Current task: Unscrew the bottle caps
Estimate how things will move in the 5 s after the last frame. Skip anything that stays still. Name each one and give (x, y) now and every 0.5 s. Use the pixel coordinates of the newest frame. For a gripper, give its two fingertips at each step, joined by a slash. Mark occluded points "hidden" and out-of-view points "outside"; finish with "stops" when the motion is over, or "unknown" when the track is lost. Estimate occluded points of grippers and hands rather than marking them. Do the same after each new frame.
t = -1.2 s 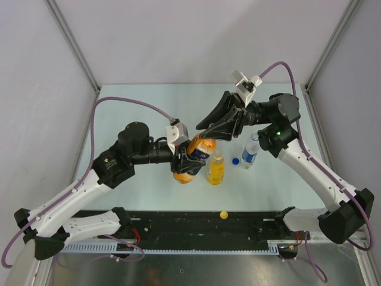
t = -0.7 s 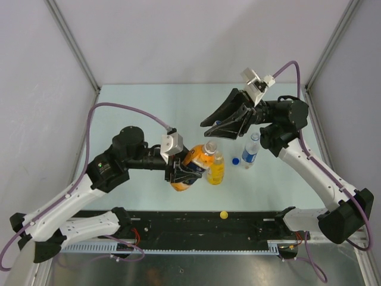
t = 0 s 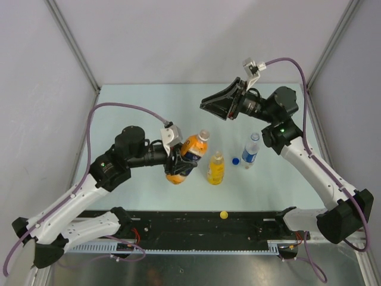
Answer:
orange bottle with dark blue label: (188, 157) (175, 148) (173, 148) (175, 150) (175, 152) (175, 153) (177, 156) (183, 152) (196, 131) (209, 122) (212, 130)
white bottle cap: hidden hidden (204, 149) hidden hidden (171, 135) stops
robot's left gripper: (194, 153)/(197, 163) (177, 145)/(184, 150) (178, 145)/(183, 151) (180, 147)/(185, 153) (182, 149)/(186, 156) (181, 149)/(185, 157) (179, 147)/(186, 160) (172, 139)/(183, 154) stops
robot's right gripper: (201, 104)/(202, 101) (201, 112)/(205, 110) (208, 123)/(220, 121) (207, 121)/(221, 115) (186, 126)/(193, 118) (181, 125)/(182, 122) (181, 126)/(182, 124) (184, 127)/(186, 124) (193, 111)/(197, 108) (205, 103)/(210, 100) (210, 114)/(214, 112)

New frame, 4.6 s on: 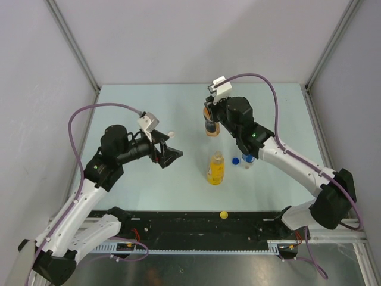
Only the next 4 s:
orange bottle with dark blue label: (212, 120) (213, 133) stops
robot's left gripper: (169, 137)/(182, 152) (170, 137)/(183, 152) (170, 139)/(183, 153) (170, 140)/(183, 154) (173, 143)/(186, 154) (157, 136)/(176, 141) (142, 130)/(163, 132) (137, 127)/(159, 129) (144, 123)/(166, 127)
robot's right gripper: (207, 103)/(212, 100) (209, 117)/(213, 114) (203, 122)/(217, 115) (201, 114)/(218, 105) (206, 110)/(223, 103) (240, 97)/(258, 97) (265, 95)/(285, 100) (264, 99)/(284, 104) (263, 107)/(282, 113)

